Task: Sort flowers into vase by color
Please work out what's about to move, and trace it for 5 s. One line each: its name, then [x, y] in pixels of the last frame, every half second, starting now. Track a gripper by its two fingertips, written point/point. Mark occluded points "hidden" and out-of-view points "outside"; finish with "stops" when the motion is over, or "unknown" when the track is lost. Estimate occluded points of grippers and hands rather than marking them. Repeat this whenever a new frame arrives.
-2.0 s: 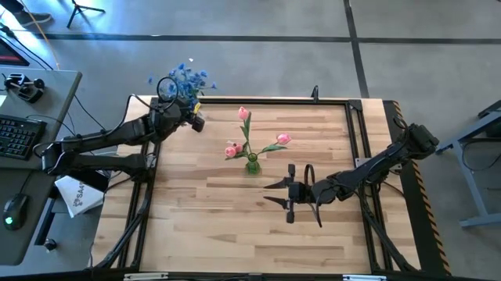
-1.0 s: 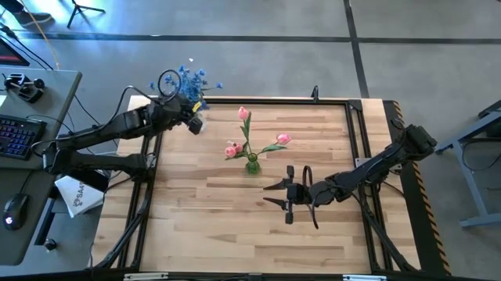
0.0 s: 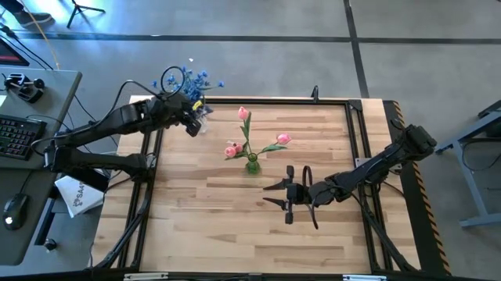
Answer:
robot's left gripper: [192, 107]/[198, 112] [191, 107]/[194, 110] [192, 110]/[193, 111] [186, 105]/[193, 112] [176, 105]/[182, 113] [167, 140]/[171, 145] [190, 162]/[193, 166] [218, 170]/[220, 176] [228, 173]/[230, 179] [232, 175]/[234, 181] [232, 175]/[234, 181]
robot's right gripper: [263, 198]/[264, 190] [263, 198]/[264, 190] [263, 198]/[264, 190] [263, 198]/[264, 190] [263, 198]/[264, 190] [263, 197]/[264, 189] [263, 197]/[264, 189] [265, 184]/[267, 177] [252, 170]/[257, 159] [249, 163]/[253, 156] [250, 161]/[252, 157]

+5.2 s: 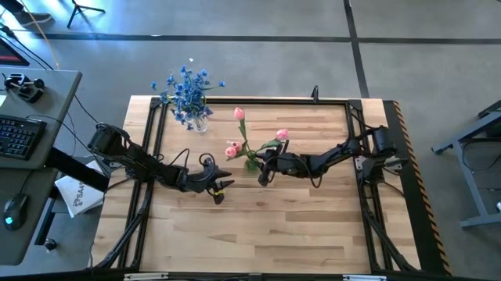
green vase with pink tulips: [252, 144] [279, 133] [303, 117] [315, 101] [316, 102] [317, 103] [318, 105] stops
robot's right gripper: [251, 161]/[253, 157] [266, 153]/[268, 150] [296, 130]/[299, 128] [305, 118]/[308, 117] [308, 120]/[311, 119] [309, 122]/[312, 120] [307, 126]/[315, 121] [311, 138]/[319, 132] [311, 149]/[317, 142] [316, 136]/[324, 132] [320, 126]/[321, 125]

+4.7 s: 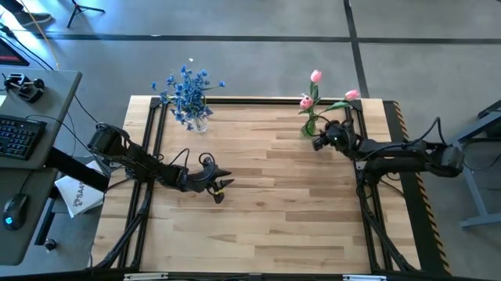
robot's right gripper: [320, 130]/[324, 129] [321, 126]/[321, 126] [315, 129]/[315, 129] [314, 130]/[314, 130] [322, 139]/[322, 139] [308, 168]/[308, 168] [313, 168]/[313, 168] [322, 165]/[322, 165] [319, 164]/[319, 164] [314, 166]/[314, 166] [313, 165]/[313, 165]

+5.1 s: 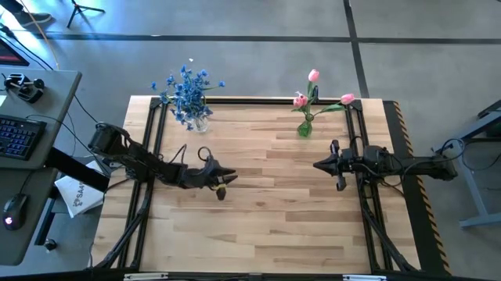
robot's left gripper: [235, 172]/[237, 177] [219, 164]/[219, 164] [206, 162]/[206, 162] [196, 159]/[196, 159] [198, 154]/[198, 154] [199, 154]/[199, 154] [194, 172]/[194, 172] [198, 158]/[198, 158] stops

